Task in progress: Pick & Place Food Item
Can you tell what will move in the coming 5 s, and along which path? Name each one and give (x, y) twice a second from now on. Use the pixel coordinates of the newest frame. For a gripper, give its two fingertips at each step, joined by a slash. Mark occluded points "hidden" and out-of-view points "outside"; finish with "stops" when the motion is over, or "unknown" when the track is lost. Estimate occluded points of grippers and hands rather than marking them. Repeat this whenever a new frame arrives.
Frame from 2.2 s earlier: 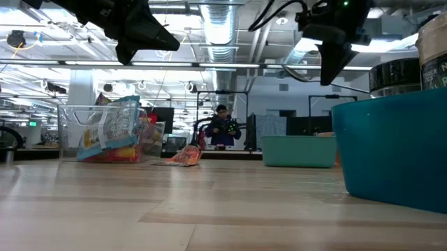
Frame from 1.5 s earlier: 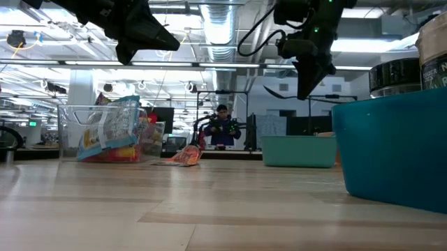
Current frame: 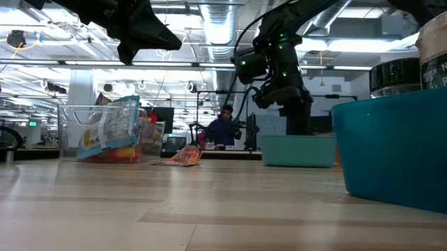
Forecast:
robot's left gripper: (181, 46)/(181, 46) (181, 47)/(181, 46) (181, 47)/(181, 46) (181, 46)/(181, 46) (181, 46)/(181, 46) (181, 46)/(181, 46) (181, 48)/(181, 48) (178, 55)/(178, 55) (180, 69)/(180, 69) (196, 93)/(196, 93) (195, 93)/(195, 93)
robot's right gripper: (303, 138)/(303, 138) (307, 130)/(307, 130) (307, 130)/(308, 130) (309, 136)/(309, 136) (307, 136)/(308, 136) (309, 131)/(310, 131) (289, 105)/(290, 104) (276, 52)/(277, 54) (274, 63)/(275, 64) (276, 78)/(277, 79) (274, 82)/(276, 83)

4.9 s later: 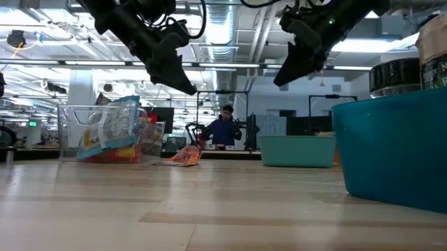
robot's left gripper: (195, 94)/(195, 94) (200, 114)/(200, 114) (197, 131)/(197, 131) (197, 135)/(198, 134) (196, 140)/(196, 140) (193, 145)/(193, 145) (194, 146)/(194, 146) (195, 148)/(195, 148) (190, 150)/(189, 150) stops

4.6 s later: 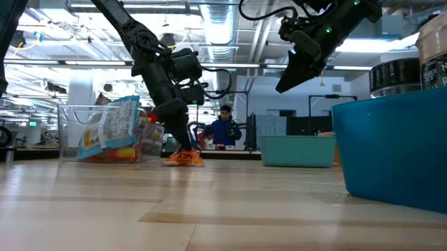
orange snack bag: (184, 158) (191, 153) (199, 148) (216, 125) (231, 107) (241, 94) (249, 81) (256, 69) (258, 67) (259, 65) (260, 64)
robot's left gripper: (190, 150)/(190, 150) (190, 149)/(190, 149) (195, 140)/(195, 140) (209, 101)/(209, 101) (221, 88)/(221, 87) (228, 71)/(228, 71) (233, 60)/(233, 60) (236, 57)/(236, 57) (237, 56)/(237, 56) (239, 54)/(239, 54) (240, 52)/(240, 52)
robot's right gripper: (277, 90)/(278, 91) (277, 90)/(278, 91) (277, 90)/(279, 91) (278, 84)/(280, 84) (280, 78)/(282, 78) (293, 65)/(295, 68) (293, 61)/(295, 65) (291, 61)/(292, 66) (289, 57)/(291, 62) (290, 61)/(294, 72) (280, 57)/(287, 73)

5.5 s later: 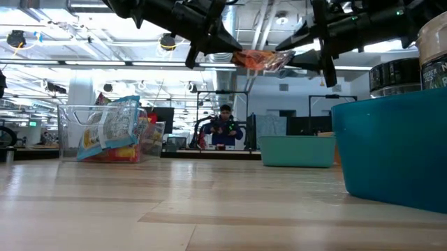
orange snack bag: (263, 61) (260, 59) (278, 76) (297, 93) (315, 101) (335, 67) (353, 25) hidden hidden hidden hidden
robot's left gripper: (242, 49)/(242, 49) (242, 49)/(242, 49) (239, 55)/(241, 52) (233, 55)/(240, 48) (234, 61)/(238, 55) (236, 58)/(239, 52) stops
robot's right gripper: (276, 50)/(280, 62) (278, 56)/(278, 58) (279, 64)/(279, 64) (285, 80)/(285, 80) (304, 79)/(304, 79) (328, 38)/(328, 38) outside outside outside outside outside

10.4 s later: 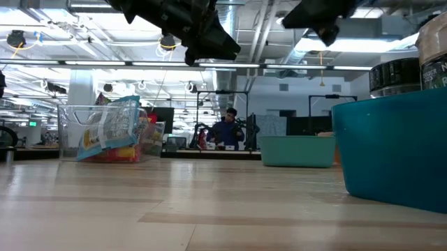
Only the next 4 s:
robot's left gripper: (236, 58)/(240, 52) (228, 69)/(232, 65) (216, 78)/(218, 77) (207, 82)/(207, 82) (197, 50)/(197, 50) (180, 27)/(180, 27) (165, 18)/(165, 17) (156, 19)/(157, 18) (131, 22)/(131, 21)
robot's right gripper: (285, 25)/(285, 25) (271, 58)/(271, 58) (275, 75)/(275, 75) (282, 82)/(282, 82) (283, 84)/(283, 84) (291, 58)/(291, 58) (316, 27)/(316, 27) (340, 22)/(340, 22) (353, 31)/(353, 31)

